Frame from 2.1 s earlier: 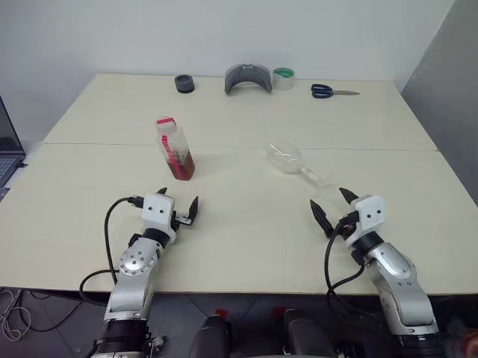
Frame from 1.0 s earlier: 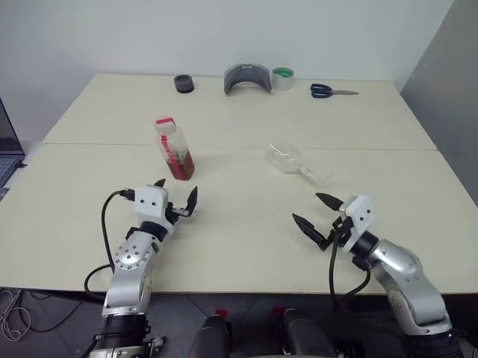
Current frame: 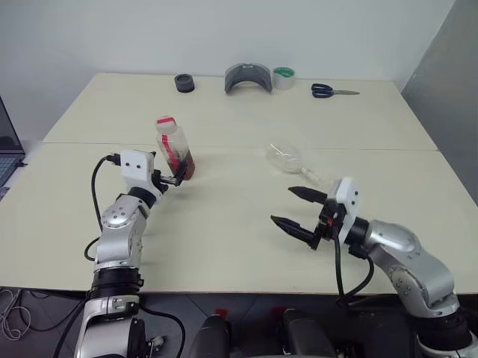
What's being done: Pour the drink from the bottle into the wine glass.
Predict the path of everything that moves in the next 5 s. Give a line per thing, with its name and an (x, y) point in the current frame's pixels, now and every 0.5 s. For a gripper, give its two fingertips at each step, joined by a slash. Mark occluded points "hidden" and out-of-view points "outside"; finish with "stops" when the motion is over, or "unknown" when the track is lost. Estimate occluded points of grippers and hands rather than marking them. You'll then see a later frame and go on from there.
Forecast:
clear bottle with red-brown drink: (176, 151) (176, 151) (176, 151) (176, 151) (187, 157) (249, 189) (264, 189) stops
white bottle cap with red tape: (166, 124) (166, 124) (166, 124) (167, 124) (181, 131) (249, 164) (267, 165) (268, 165) (268, 167) (269, 170) (267, 167)
left gripper: (155, 151)/(187, 159) (159, 137)/(192, 145) (164, 135)/(196, 142) (164, 133)/(190, 138) (182, 139)/(199, 144) (261, 173)/(266, 183) (275, 179)/(278, 191) stops
right gripper: (270, 216)/(288, 188) (268, 202)/(286, 175) (266, 199)/(283, 171) (265, 201)/(283, 172) (265, 199)/(283, 170) (266, 193)/(285, 161) (252, 172)/(278, 146) (245, 172)/(271, 149) (246, 172)/(267, 149) (255, 179)/(265, 157) (263, 180)/(279, 150)

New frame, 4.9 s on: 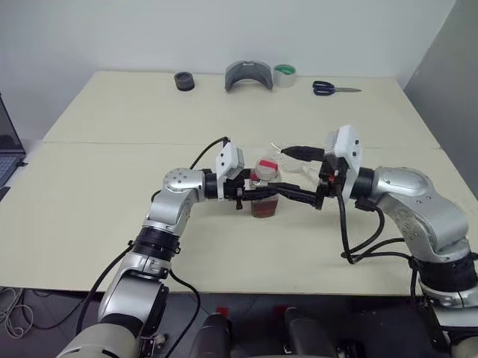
clear bottle with red-brown drink: (265, 191) (265, 188) (264, 186) (264, 186) (262, 183) (264, 180) stops
white bottle cap with red tape: (267, 168) (267, 163) (267, 161) (266, 163) (264, 159) (266, 156) stops
left gripper: (276, 179)/(281, 191) (277, 176)/(282, 189) (276, 174)/(281, 186) (275, 174)/(280, 186) (274, 171)/(279, 183) stops
right gripper: (267, 183)/(280, 151) (249, 169)/(275, 145) (250, 160)/(271, 146) (252, 170)/(259, 151) (267, 177)/(283, 150) (255, 157)/(282, 137) (246, 159)/(275, 139) (249, 153)/(267, 142) (252, 164)/(258, 145) (253, 162)/(270, 135) (256, 161)/(276, 132)

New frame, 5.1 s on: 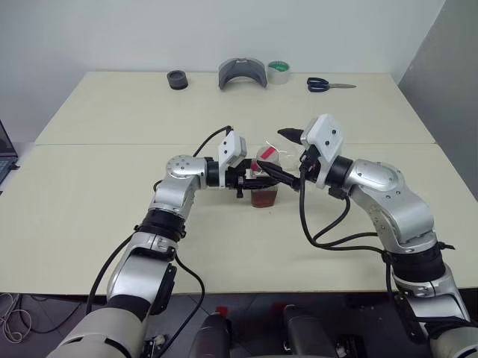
right gripper: (256, 160)/(277, 131) (261, 163)/(282, 134) (261, 165)/(283, 136) (247, 155)/(271, 126) (250, 154)/(275, 127) (253, 154)/(278, 128) (254, 154)/(279, 129) (255, 155)/(280, 131) (258, 157)/(282, 131) (257, 157)/(281, 132) (254, 159)/(278, 134)

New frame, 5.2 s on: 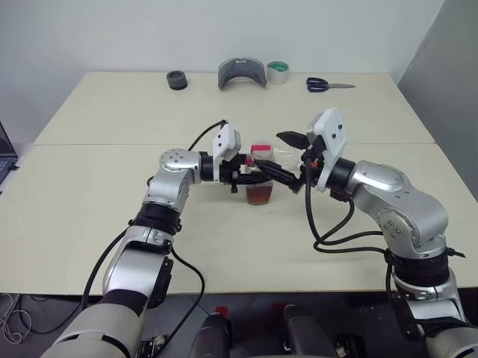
clear bottle with red-brown drink: (259, 175) (259, 175) (259, 176) (258, 177) (257, 177) (230, 154) (173, 145) (159, 142) stops
white bottle cap with red tape: (261, 150) (261, 150) (261, 147) (315, 168) (371, 207) hidden hidden (397, 210) stops
left gripper: (271, 163)/(276, 176) (271, 163)/(276, 176) (271, 165)/(276, 177) (269, 165)/(274, 177) (267, 165)/(273, 177) (236, 140)/(245, 148) (169, 128)/(186, 133) (151, 126)/(170, 130) (147, 142)/(170, 147) (146, 163)/(173, 169) (172, 177)/(199, 190)
right gripper: (253, 160)/(276, 134) (247, 158)/(266, 136) (249, 153)/(262, 135) (304, 169)/(319, 159) (354, 203)/(377, 199) (361, 196)/(396, 186) (264, 181)/(288, 155) (226, 184)/(247, 157) (226, 181)/(247, 155) (235, 177)/(257, 152) (257, 172)/(277, 149)

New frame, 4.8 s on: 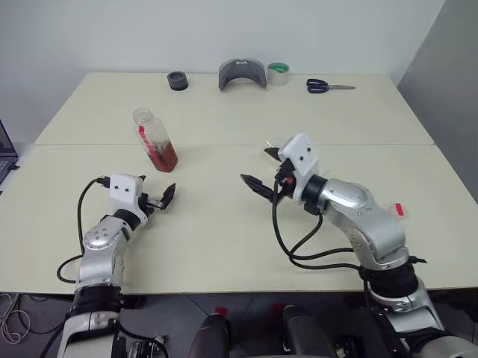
clear bottle with red-brown drink: (156, 142) (155, 142) (155, 142) (155, 142) (153, 142) (152, 142) (149, 144) stops
white bottle cap with red tape: (398, 210) hidden hidden hidden hidden (395, 208) (391, 207) stops
clear wine glass: (291, 160) (290, 160) (288, 160) (287, 161) (286, 138) (285, 113) (289, 127) (293, 140) (269, 144) (247, 146) (246, 146)
left gripper: (145, 175)/(176, 183) (213, 180)/(234, 201) (232, 172)/(252, 196) (234, 172)/(254, 196) (226, 169)/(247, 190) (216, 163)/(234, 183) (211, 161)/(229, 183) (205, 159)/(224, 182) (188, 158)/(211, 180) (180, 155)/(204, 176) (181, 147)/(205, 168)
right gripper: (240, 174)/(264, 150) (283, 168)/(298, 149) (287, 171)/(300, 151) (287, 171)/(297, 158) (287, 153)/(294, 146) (282, 137)/(290, 133) (281, 146)/(291, 143) (281, 154)/(292, 153) (258, 157)/(270, 156) (237, 161)/(252, 158) (233, 171)/(258, 157)

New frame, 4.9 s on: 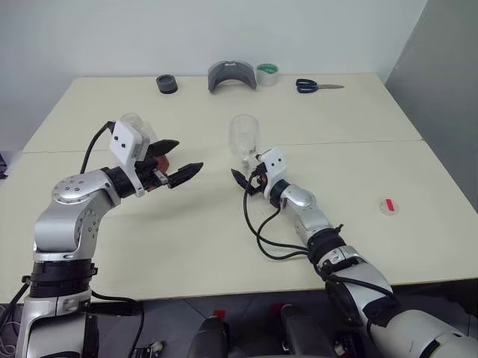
clear bottle with red-brown drink: (146, 145) (149, 144) (151, 144) (156, 142) (156, 142) (156, 142) (156, 142) (156, 141) (190, 117) (213, 107) (222, 101)
white bottle cap with red tape: (388, 207) (391, 208) (392, 209) (397, 211) (397, 211) (397, 211) (397, 211) (397, 211) hidden hidden hidden
clear wine glass: (245, 146) (248, 146) (249, 146) (254, 146) stops
left gripper: (179, 142)/(204, 163) (187, 165)/(210, 187) (172, 190)/(197, 205) (141, 183)/(172, 190) (141, 161)/(171, 169) (142, 148)/(172, 157) (139, 139)/(170, 148) (144, 141)/(165, 145) (186, 116)/(202, 121) (212, 94)/(223, 113) (223, 87)/(231, 110)
right gripper: (231, 169)/(257, 155) (243, 180)/(264, 163) (256, 206)/(273, 181) (248, 225)/(261, 192) (244, 222)/(258, 189) (242, 218)/(255, 185) (238, 215)/(251, 181) (235, 212)/(250, 178) (261, 178)/(282, 152) (273, 168)/(297, 141) (276, 165)/(300, 141)

